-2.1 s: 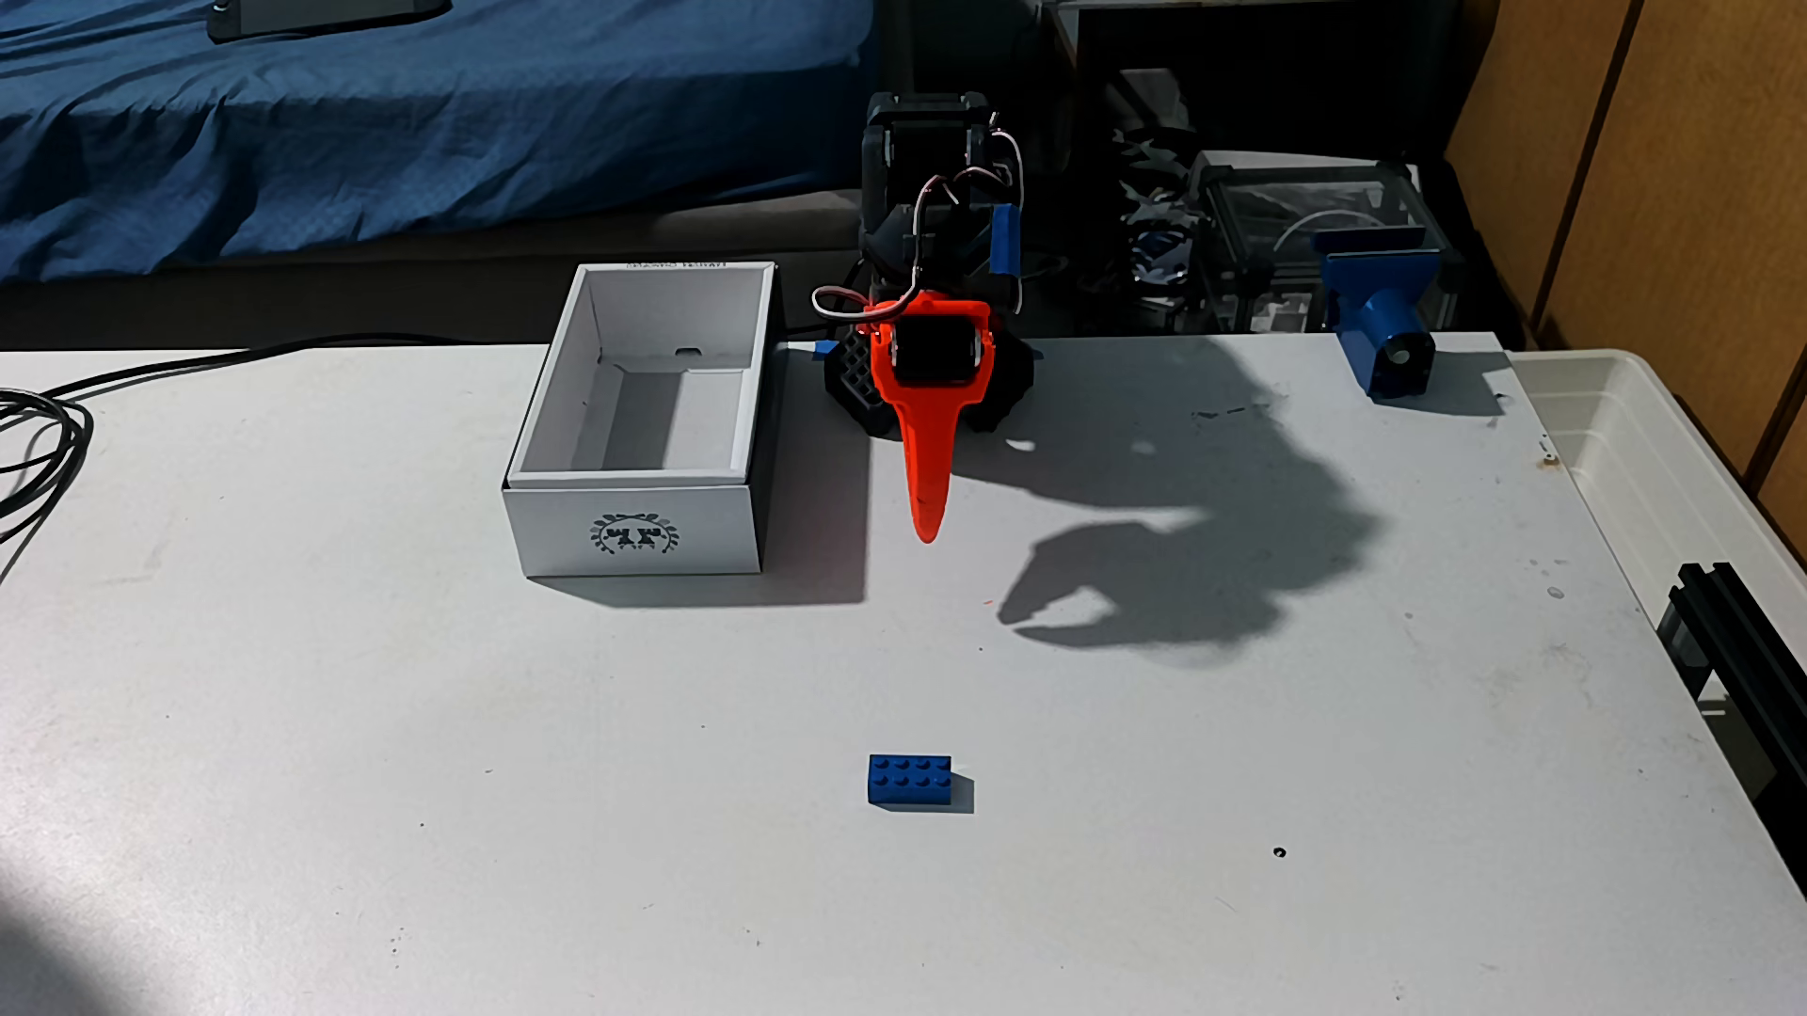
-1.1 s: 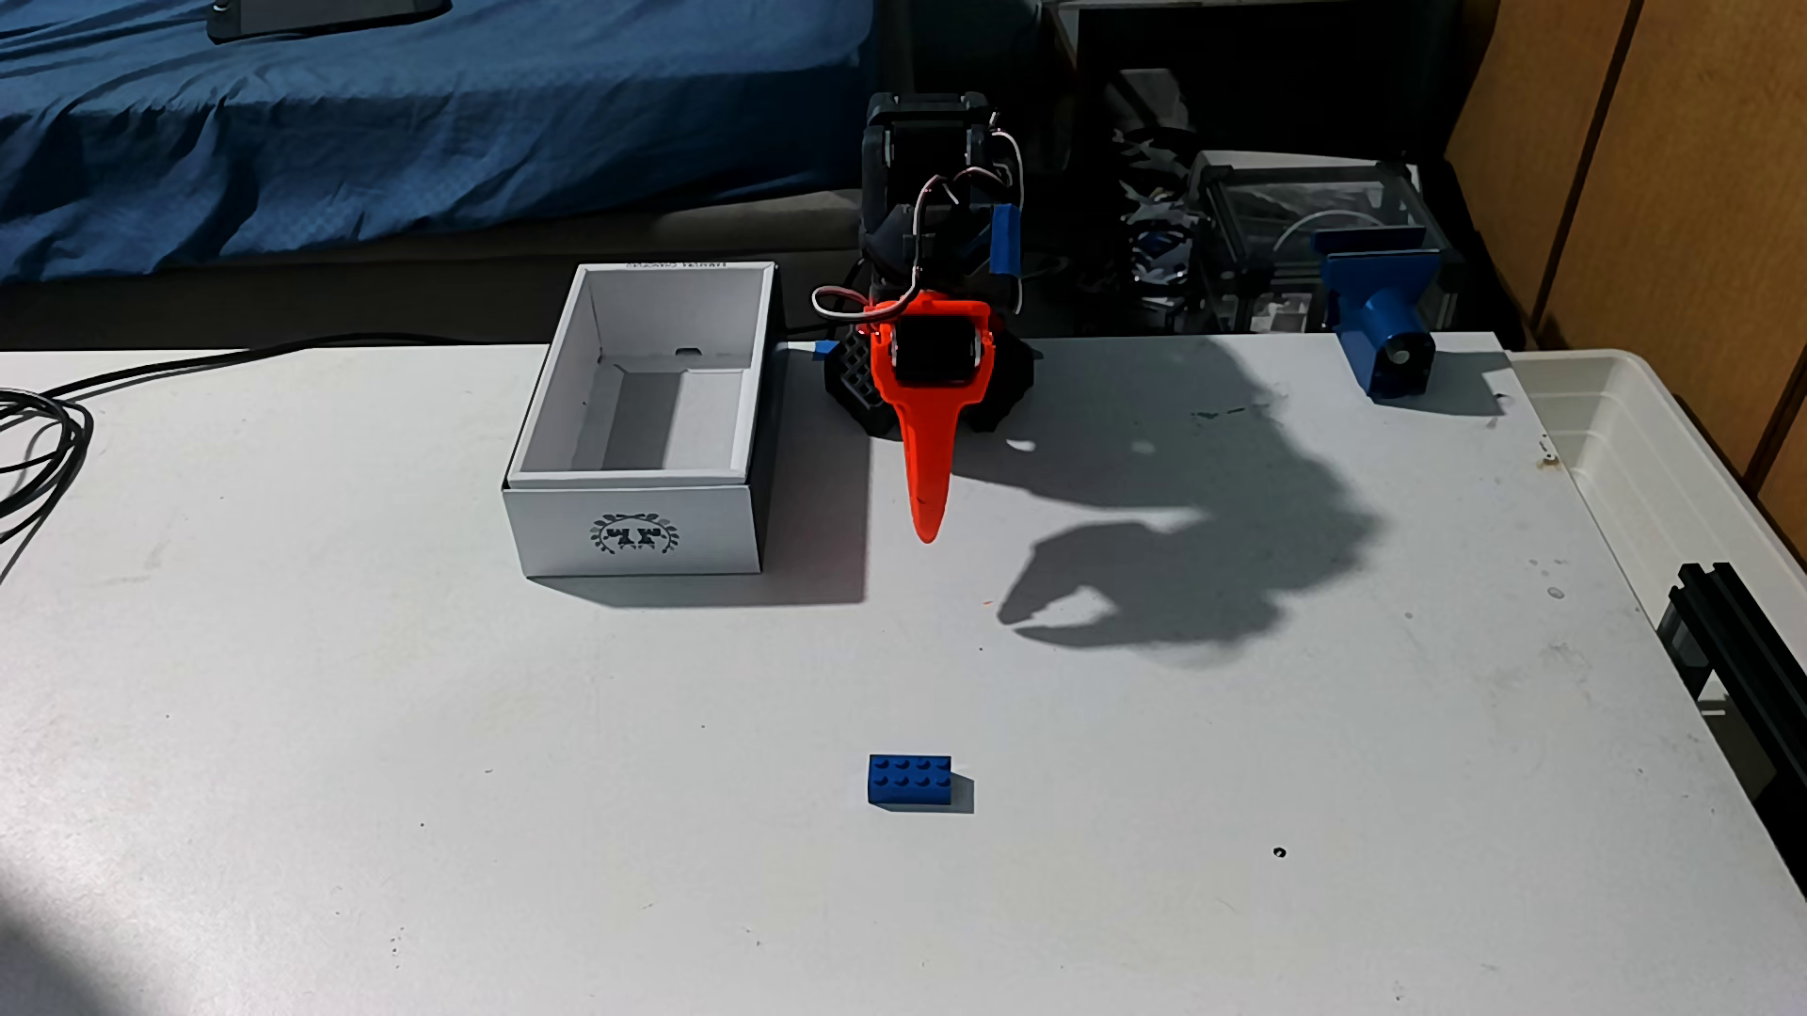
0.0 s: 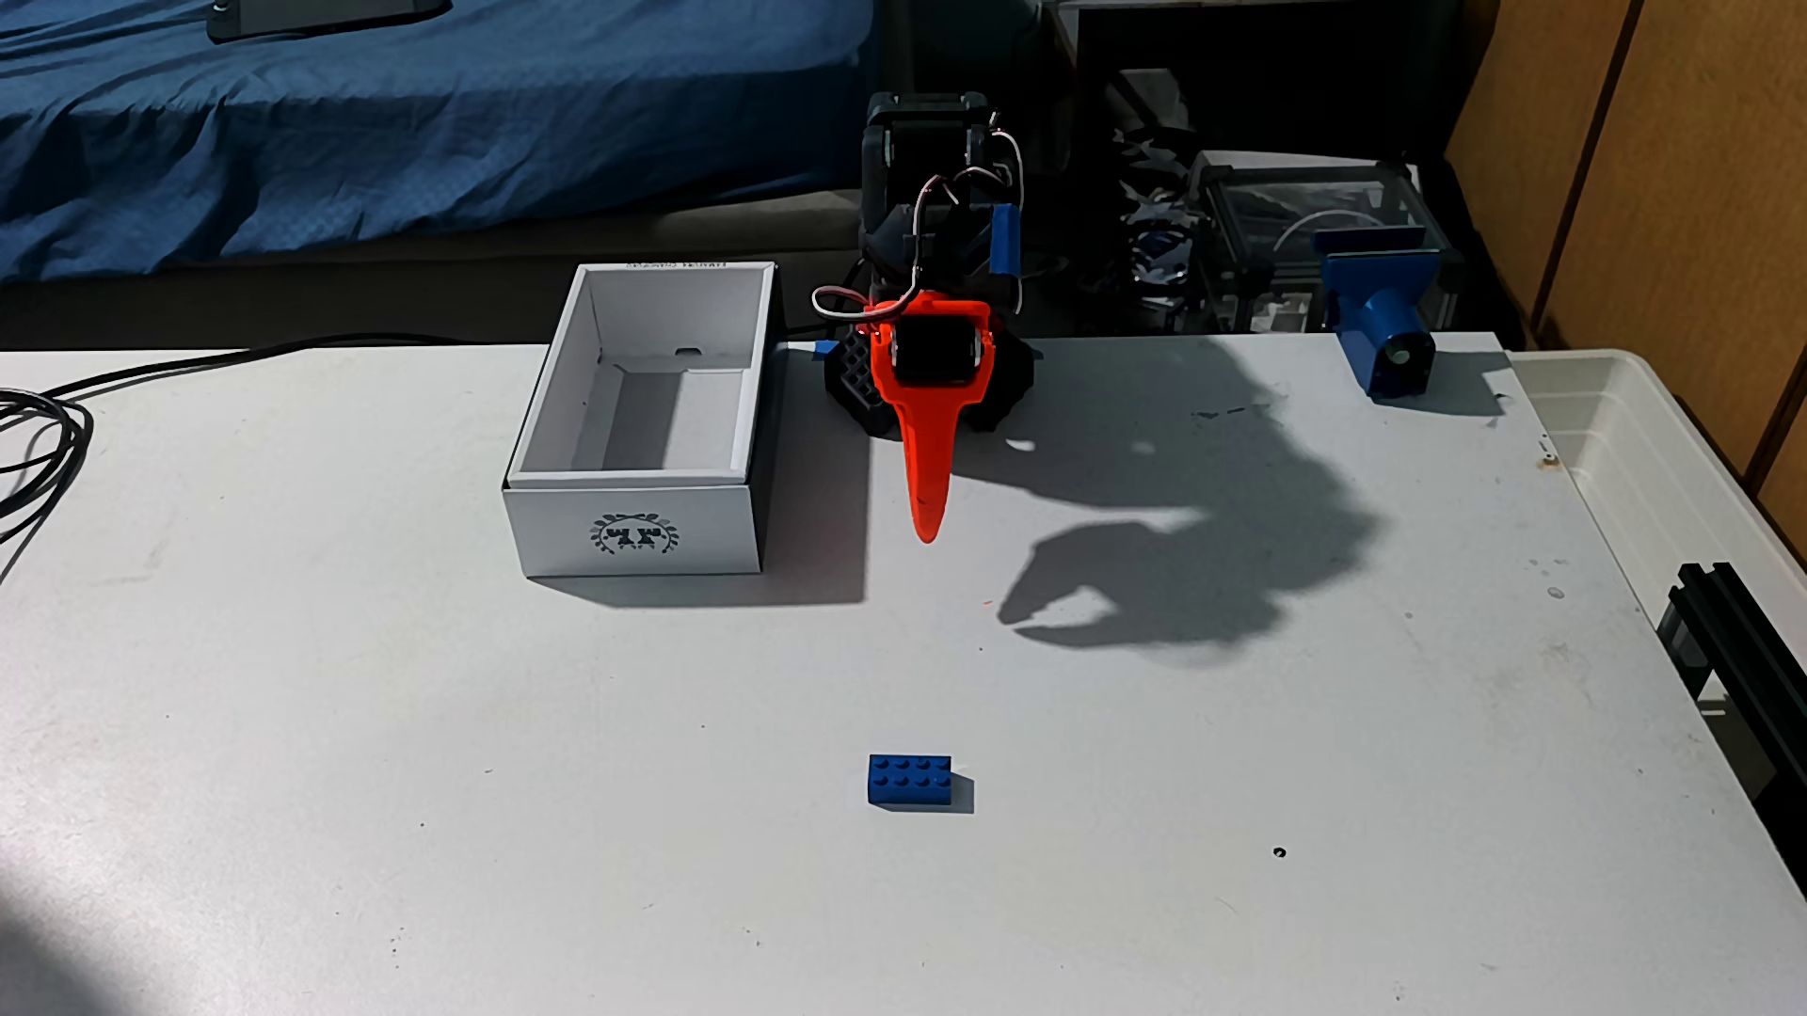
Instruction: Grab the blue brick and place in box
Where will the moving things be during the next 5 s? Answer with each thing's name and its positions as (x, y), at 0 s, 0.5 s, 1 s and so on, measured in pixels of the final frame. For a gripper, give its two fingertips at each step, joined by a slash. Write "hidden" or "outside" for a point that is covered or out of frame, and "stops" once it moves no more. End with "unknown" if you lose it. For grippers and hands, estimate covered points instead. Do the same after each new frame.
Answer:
gripper: (927, 543)/(927, 543) (927, 543)/(927, 543) (927, 543)/(927, 543) (927, 543)/(927, 543) (927, 543)/(927, 543) (927, 543)/(927, 543) (927, 543)/(927, 543) (927, 543)/(927, 543) (927, 544)/(927, 544) (830, 504)/(830, 504) (788, 412)/(788, 412)

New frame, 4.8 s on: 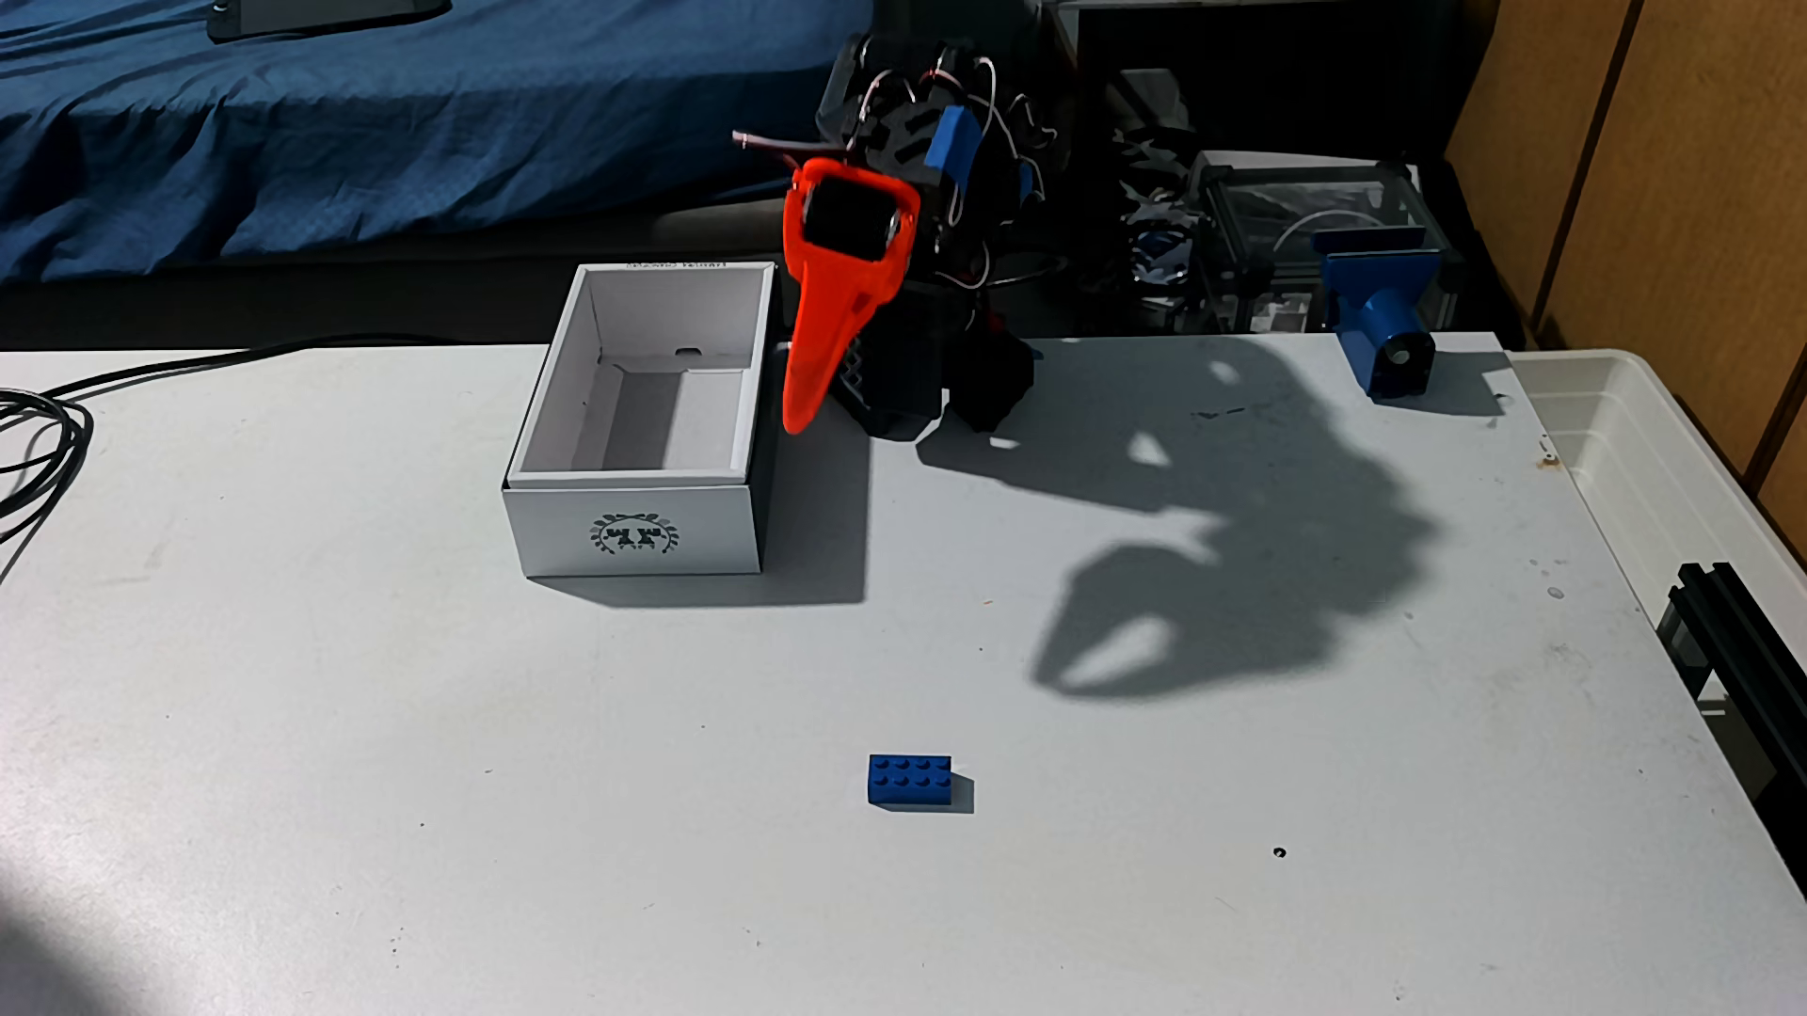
gripper: (793, 431)/(793, 431) (767, 422)/(767, 422) (867, 522)/(867, 522) (894, 609)/(894, 609) (893, 671)/(893, 671) (917, 705)/(917, 705) (927, 743)/(927, 743) (927, 766)/(927, 766) (910, 753)/(904, 778) stops

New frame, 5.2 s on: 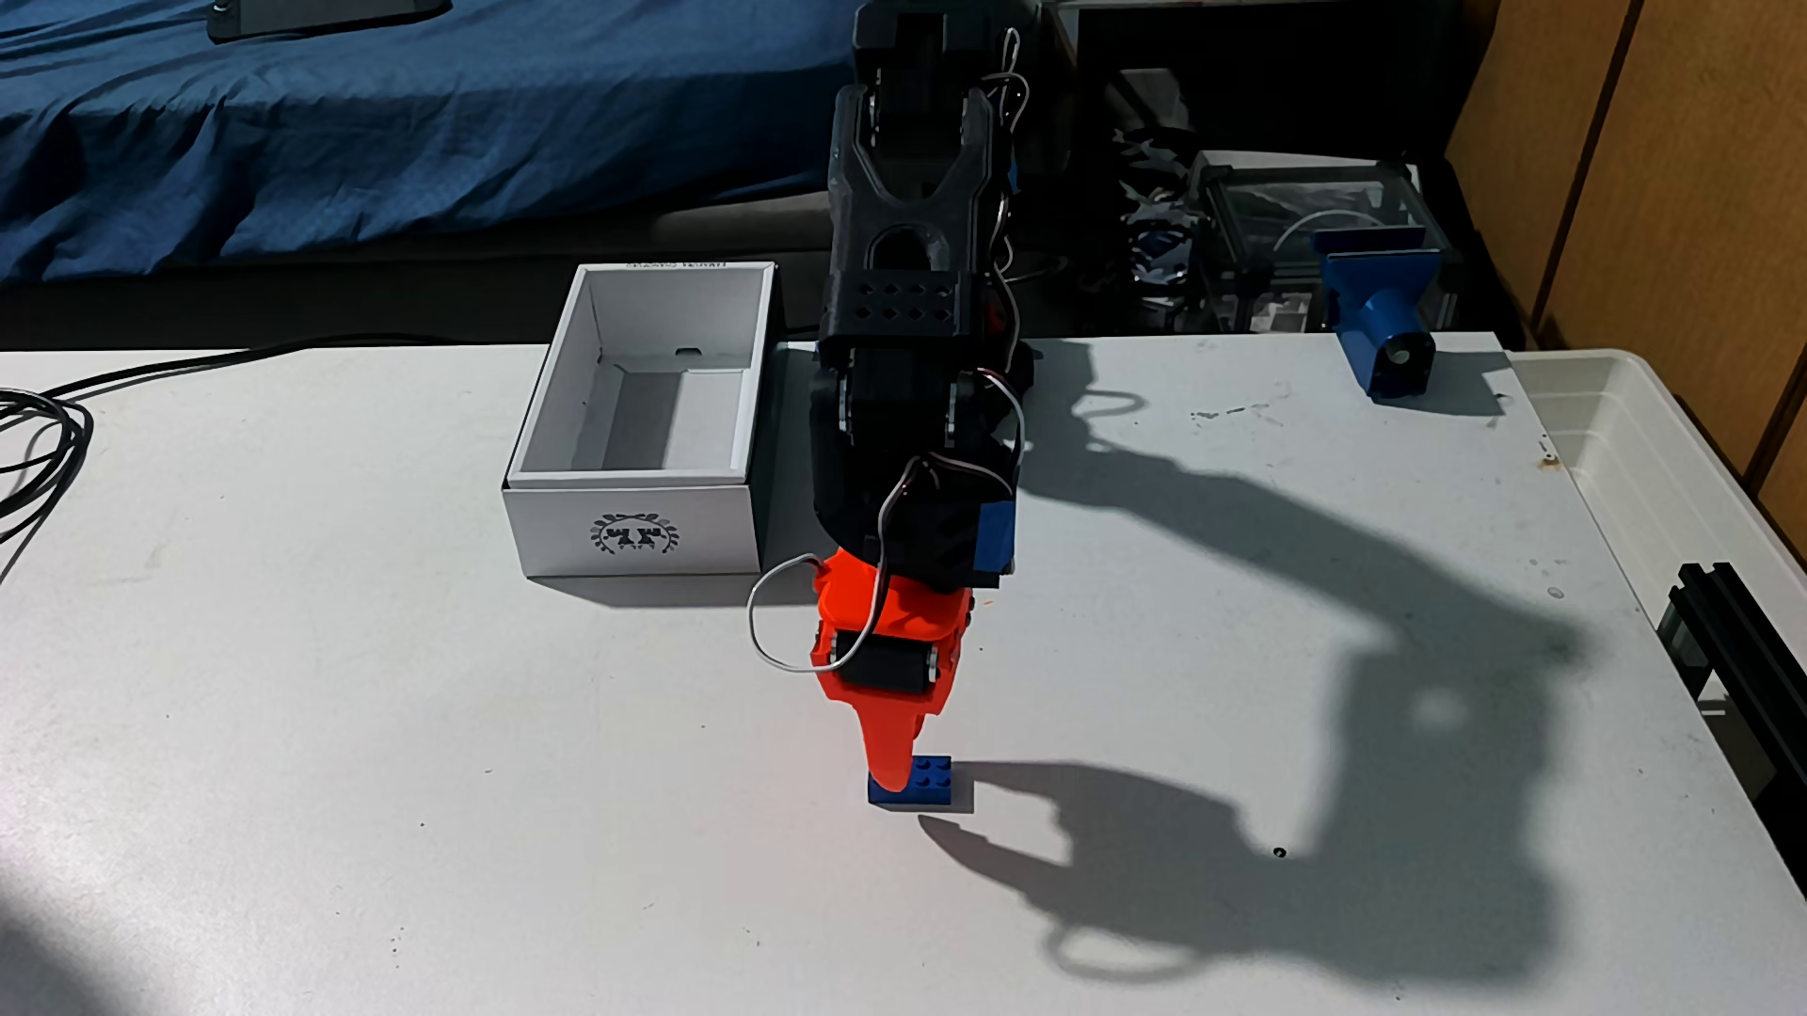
blue brick: (909, 779) (909, 779) (909, 779) (909, 779) (910, 776) (911, 769) (912, 762) (897, 719) (823, 592) (717, 426) (695, 353)
gripper: (906, 747)/(900, 773) (913, 749)/(900, 808) (948, 748)/(943, 808) (950, 754)/(952, 814) (922, 754)/(921, 814) (905, 758)/(902, 810) (905, 754)/(904, 769) (907, 720)/(906, 735) (809, 609)/(805, 624) (719, 429)/(713, 440) (692, 357)/(686, 366)

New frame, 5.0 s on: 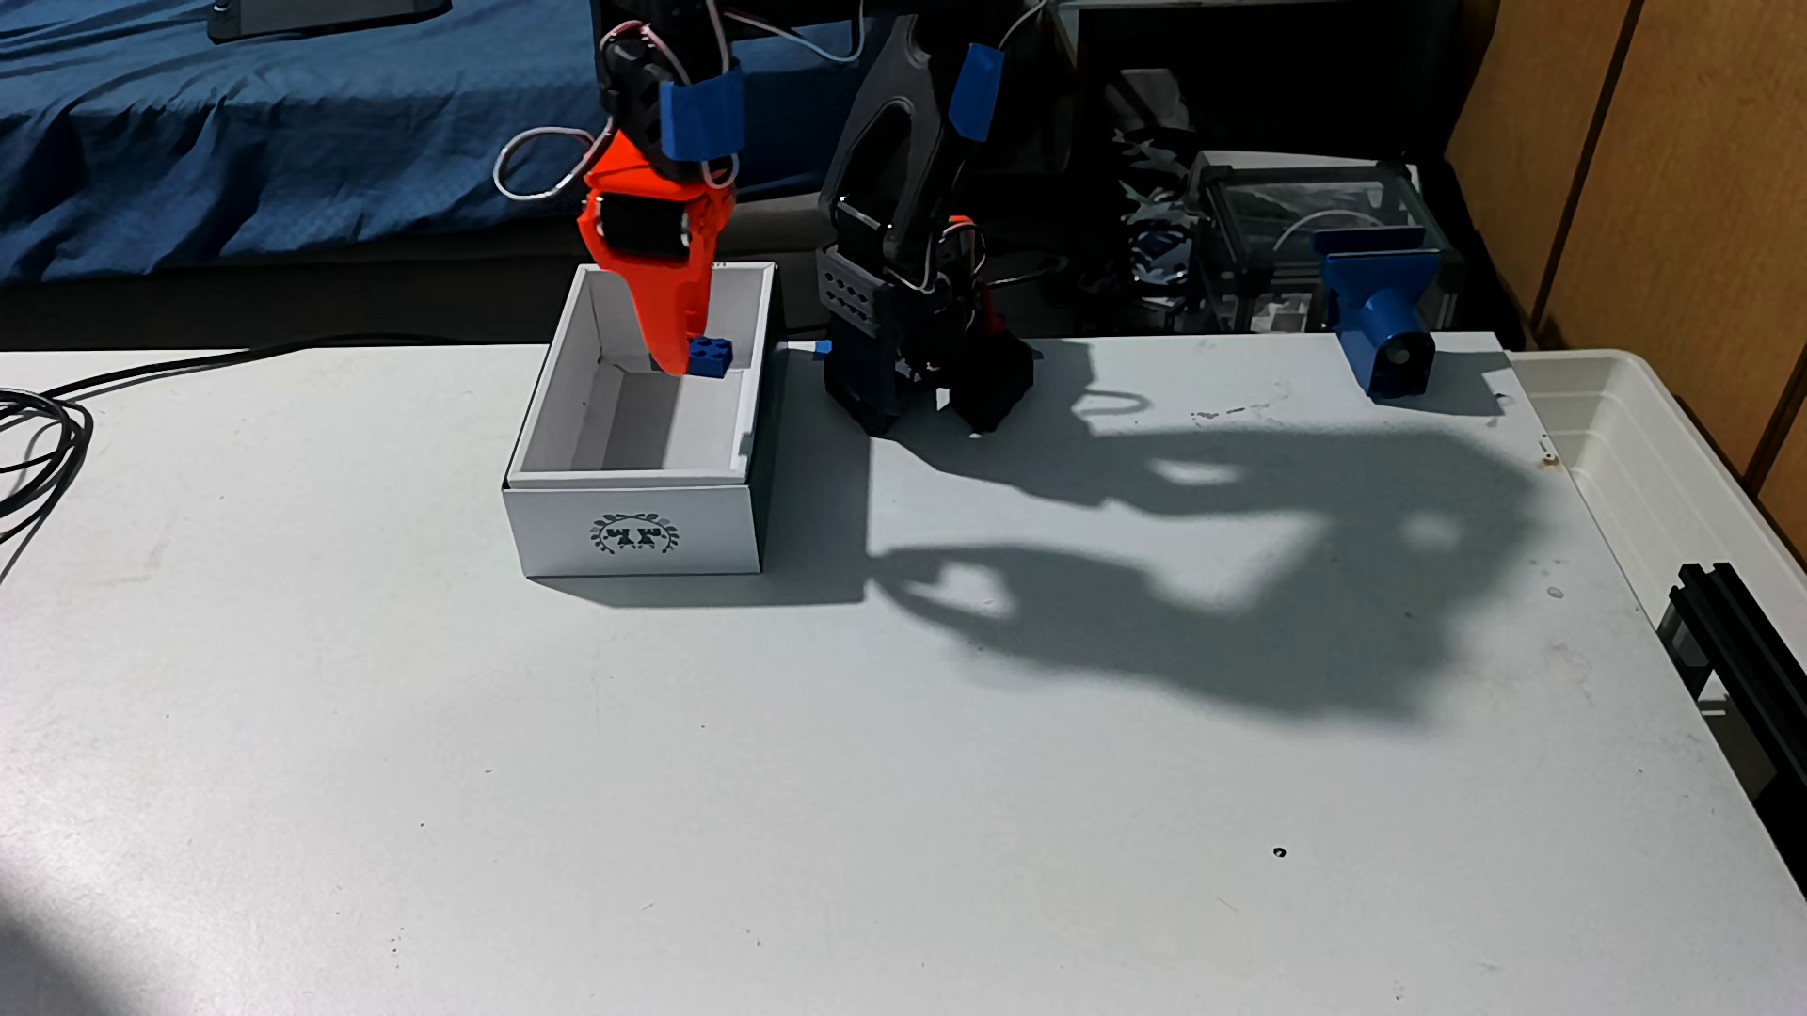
blue brick: (695, 353) (669, 370) (676, 437) (681, 474) stops
gripper: (692, 357)/(686, 366) (667, 376)/(661, 385) (667, 386)/(660, 398) (644, 362)/(613, 403) (677, 356)/(638, 393) (798, 420)/(789, 429) (879, 416)/(873, 416) (921, 358)/(918, 343) (921, 402)/(918, 387) (919, 495)/(920, 488) (919, 555)/(921, 554)

